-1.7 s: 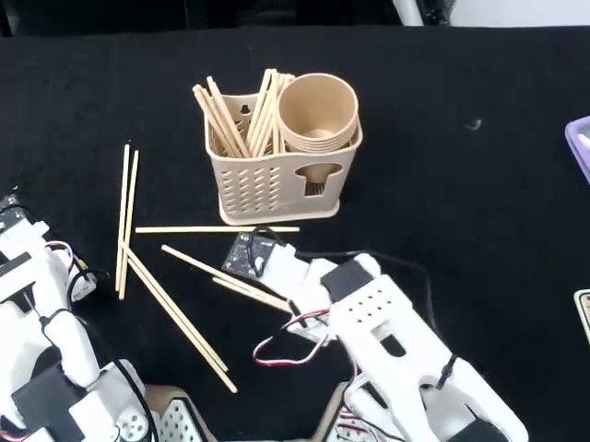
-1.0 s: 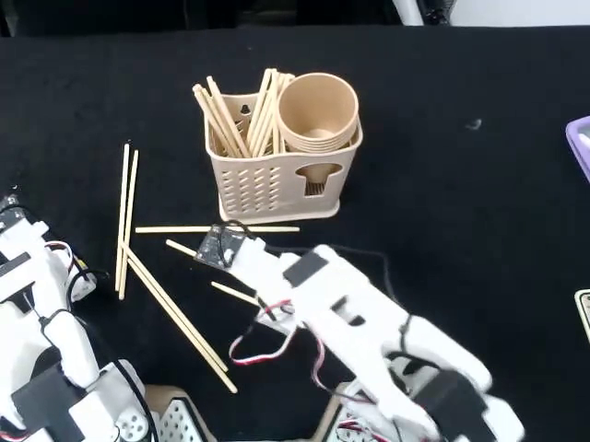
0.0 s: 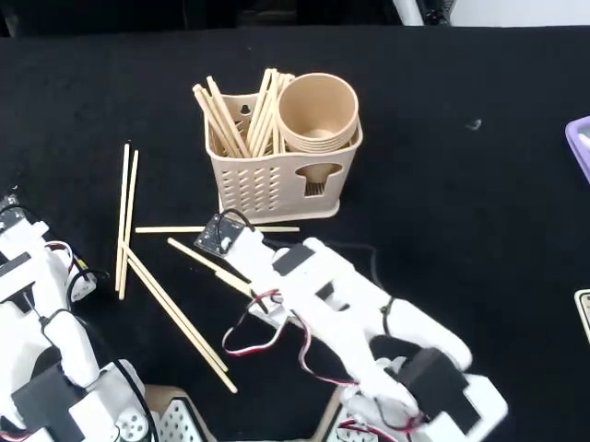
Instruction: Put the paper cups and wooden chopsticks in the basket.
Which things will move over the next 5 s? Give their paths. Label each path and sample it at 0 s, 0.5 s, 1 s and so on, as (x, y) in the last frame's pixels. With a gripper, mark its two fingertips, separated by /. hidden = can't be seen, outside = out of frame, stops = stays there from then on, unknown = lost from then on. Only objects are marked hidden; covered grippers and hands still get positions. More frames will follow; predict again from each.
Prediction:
wooden chopstick: (240, 282) (217, 216) (237, 95) (239, 27) (224, 30) (233, 61) (229, 111) (226, 141) stops
wooden chopstick: (289, 316) (281, 273) (270, 158) (248, 84) (234, 81) (239, 103) (230, 133) (224, 151) stops
left gripper: (74, 272)/(87, 266) (74, 272)/(87, 266) (74, 272)/(87, 266) (74, 272)/(87, 266) (74, 272)/(87, 266) (74, 272)/(87, 266) (74, 272)/(87, 266) (66, 272)/(79, 267) (46, 275)/(59, 270) (29, 271)/(41, 266) (18, 267)/(31, 262)
right gripper: (258, 300)/(265, 292) (253, 254)/(261, 244) (250, 141)/(268, 132) (231, 59)/(253, 52) (217, 46)/(234, 38) (226, 73)/(243, 67) (239, 83)/(269, 71) (241, 137)/(277, 119) (229, 257)/(258, 235) (201, 318)/(225, 295) (171, 328)/(191, 308)

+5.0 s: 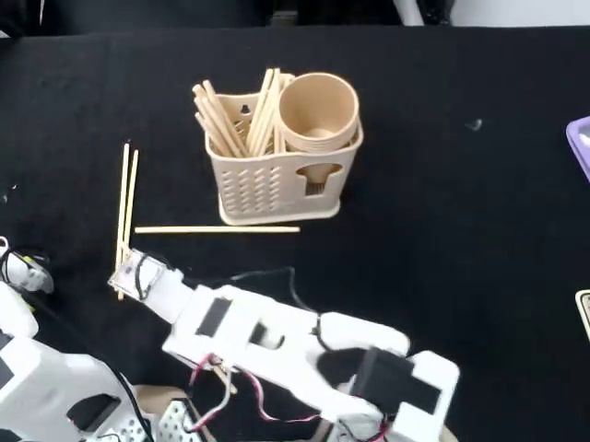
wooden chopstick: (173, 306) (184, 297) (189, 277) (186, 239) (191, 92) (222, 63) (230, 90) (232, 132) stops
wooden chopstick: (182, 325) (197, 312) (206, 290) (205, 254) (204, 112) (228, 80) (231, 100) (228, 134) stops
left gripper: (18, 267)/(31, 262) (18, 267)/(31, 262) (18, 267)/(31, 262) (18, 267)/(31, 262) (18, 267)/(31, 262) (18, 267)/(31, 262) (18, 266)/(31, 261) (18, 265)/(31, 260) (53, 235)/(80, 233) (88, 204)/(129, 206) (100, 214)/(132, 214)
right gripper: (171, 328)/(191, 308) (189, 313)/(200, 300) (198, 291)/(205, 281) (196, 255)/(205, 245) (213, 146)/(230, 137) (219, 73)/(234, 67) (229, 73)/(252, 61) (239, 90)/(274, 71) (275, 187)/(299, 173) (311, 284)/(324, 274) (311, 284)/(324, 274)

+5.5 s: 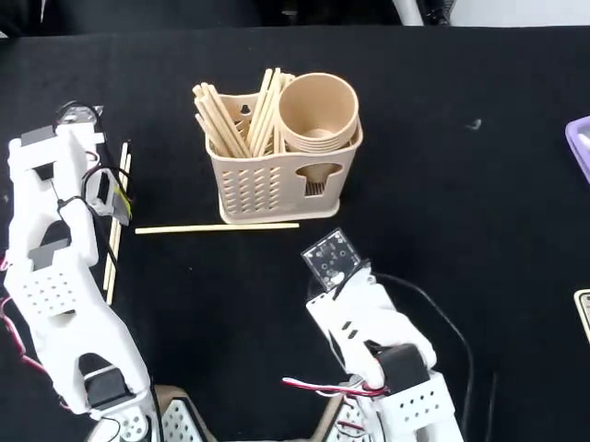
wooden chopstick: (115, 215) (105, 209) (65, 180) (47, 127) (96, 57) (197, 45) (229, 81) (241, 124) stops
wooden chopstick: (119, 229) (106, 221) (68, 192) (54, 136) (107, 66) (203, 55) (226, 93) (228, 139) stops
left gripper: (101, 216)/(130, 219) (103, 204)/(115, 205) (67, 173)/(78, 174) (51, 132)/(64, 126) (91, 58)/(109, 50) (191, 43)/(209, 41) (197, 66)/(219, 65) (178, 95)/(204, 91) (119, 198)/(145, 198) (139, 219)/(157, 235) (145, 219)/(159, 238)

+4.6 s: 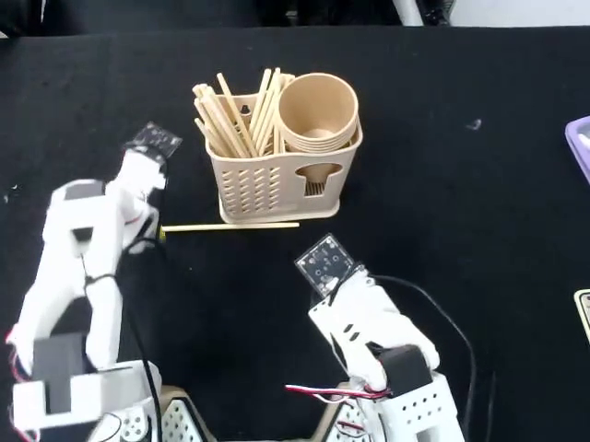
wooden chopstick: (226, 141) (228, 142) (225, 147) (211, 149) (219, 144) stops
wooden chopstick: (224, 153) (226, 154) (223, 159) (209, 162) (216, 156) stops
wooden chopstick: (232, 132) (234, 133) (231, 139) (218, 140) (227, 135) stops
wooden chopstick: (228, 134) (230, 134) (226, 141) (213, 142) (222, 137) stops
wooden chopstick: (241, 124) (242, 125) (240, 131) (225, 133) (237, 129) (244, 128) stops
wooden chopstick: (228, 139) (230, 140) (226, 145) (213, 146) (222, 142) stops
wooden chopstick: (218, 227) (218, 227) (218, 227) (212, 227) (213, 226) (217, 226) (217, 226) (217, 226) (217, 229) (217, 238) (217, 246)
beige plastic basket: (282, 161) (284, 161) (282, 163) (269, 160) (276, 164) stops
stack of brown paper cups: (317, 127) (319, 127) (315, 130) (299, 124) (312, 131) (315, 134) stops
left gripper: (147, 219)/(163, 239) (144, 219)/(159, 238) (139, 221)/(152, 238) (135, 220)/(141, 230) (146, 210)/(154, 219) (158, 193)/(168, 198) (150, 184)/(163, 186) (142, 188)/(160, 189) (140, 210)/(163, 213) (143, 230)/(164, 238) (146, 250)/(165, 264)

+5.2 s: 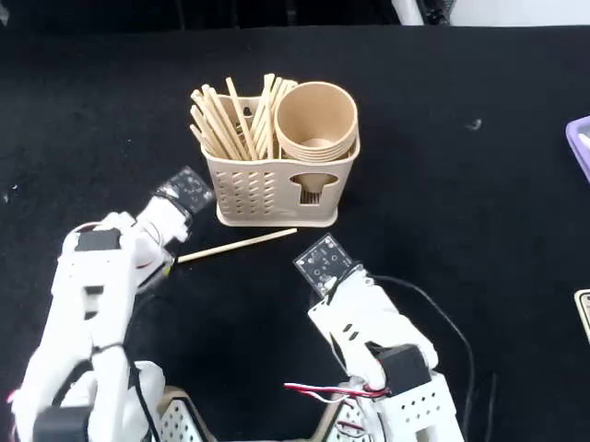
wooden chopstick: (218, 250) (217, 248) (216, 246) (213, 246) (203, 238) (179, 187) (155, 136) (141, 89) (167, 57) (198, 36) (217, 36)
left gripper: (147, 258)/(166, 274) (147, 258)/(163, 274) (147, 258)/(160, 274) (145, 260)/(155, 274) (139, 258)/(146, 269) (118, 224)/(126, 233) (97, 190)/(107, 197) (93, 155)/(105, 158) (157, 112)/(170, 112) (206, 84)/(219, 83) (222, 91)/(234, 89)

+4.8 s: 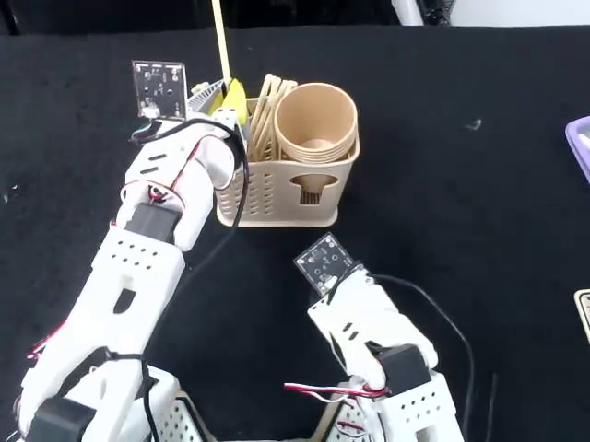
wooden chopstick: (244, 128) (242, 136) (244, 133) (243, 133) (236, 134) (234, 134) (237, 132) (246, 126) stops
wooden chopstick: (220, 32) (212, 41) (225, 40) (256, 60) (239, 76) (241, 139) (236, 133) (231, 125) stops
left gripper: (223, 80)/(235, 80) (220, 107)/(231, 103) (226, 100)/(239, 98) (249, 125)/(261, 125) (237, 120)/(250, 120) (238, 119)/(255, 122) (232, 116)/(249, 117) (207, 112)/(226, 111) (160, 111)/(183, 111) (149, 181)/(167, 181) (138, 251)/(152, 251)
right gripper: (313, 290)/(325, 281) (313, 290)/(325, 281) (313, 290)/(325, 281) (313, 290)/(325, 281) (313, 290)/(325, 281) (313, 290)/(325, 281) (313, 290)/(325, 281) (313, 290)/(325, 281) (313, 290)/(325, 281) (325, 290)/(339, 283) (338, 291)/(352, 285)

